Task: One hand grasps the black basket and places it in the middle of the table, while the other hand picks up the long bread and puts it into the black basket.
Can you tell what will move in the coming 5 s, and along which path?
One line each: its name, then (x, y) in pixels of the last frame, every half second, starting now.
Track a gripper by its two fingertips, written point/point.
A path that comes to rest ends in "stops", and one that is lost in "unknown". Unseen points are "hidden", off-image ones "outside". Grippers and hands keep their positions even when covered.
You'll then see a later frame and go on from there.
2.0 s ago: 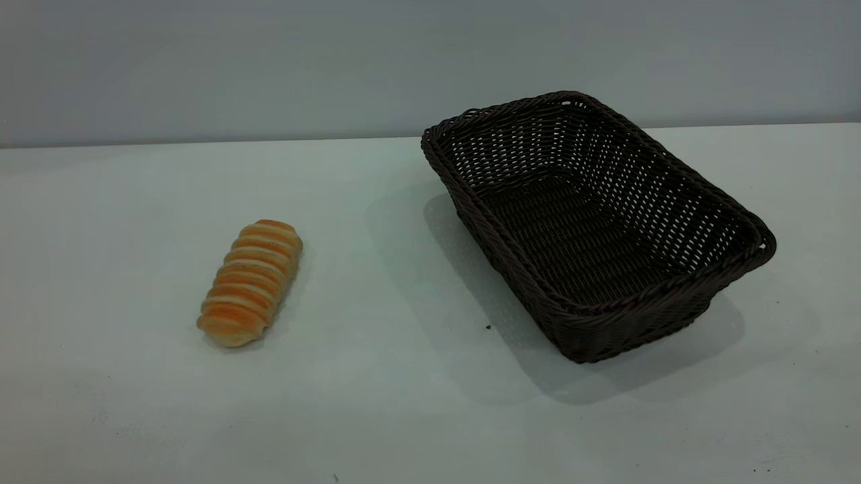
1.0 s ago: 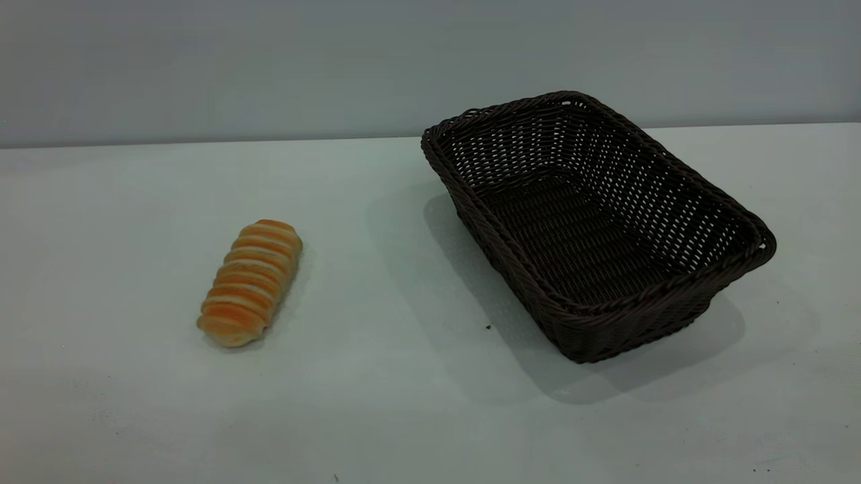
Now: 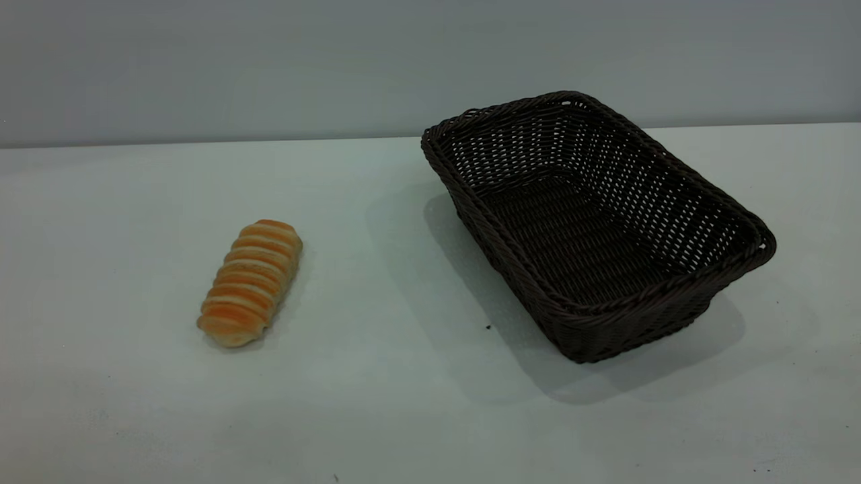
black wicker basket: (595, 226) (595, 226) (595, 226) (595, 226) (595, 226) (595, 226) (594, 225) (592, 225) (518, 248) (474, 298) (486, 290)
robot's right gripper: outside outside outside (725, 240)/(785, 239) (673, 252)/(737, 281) (689, 263)/(748, 304) (668, 253)/(721, 293) (667, 286)/(705, 315) (667, 256)/(676, 261) (629, 273)/(638, 275) (621, 246)/(631, 247)

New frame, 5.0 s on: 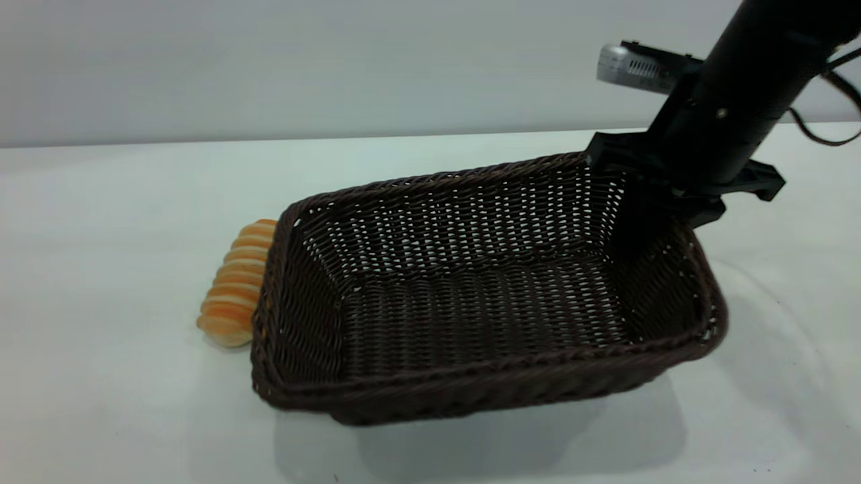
long striped bread: (250, 282) (250, 282) (250, 282) (250, 282) (250, 282) (250, 282) (250, 282) (250, 285) (256, 177) (338, 126) (441, 193)
robot's left gripper: outside outside outside outside outside (124, 224)/(165, 212) (210, 277)/(242, 266) (235, 300)/(247, 295) (232, 186)/(235, 185) (292, 132)/(294, 130) (405, 200)/(408, 200)
robot's right gripper: (624, 245)/(633, 247) (616, 250)/(635, 253) (621, 220)/(668, 223) (765, 142)/(817, 126) outside outside outside outside stops

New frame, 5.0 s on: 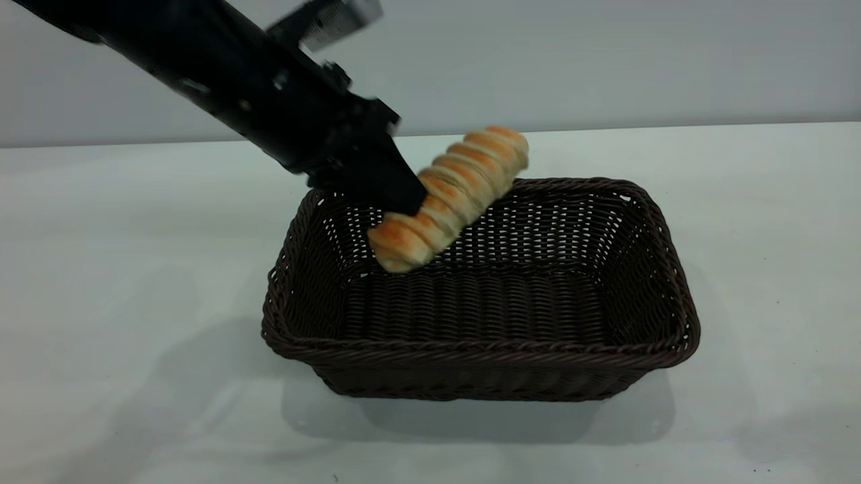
long striped bread: (449, 199) (411, 287) (430, 298) stops
robot's left gripper: (409, 204)/(413, 204) (406, 212)/(437, 209) (216, 65)/(251, 62) outside outside outside outside outside outside outside outside

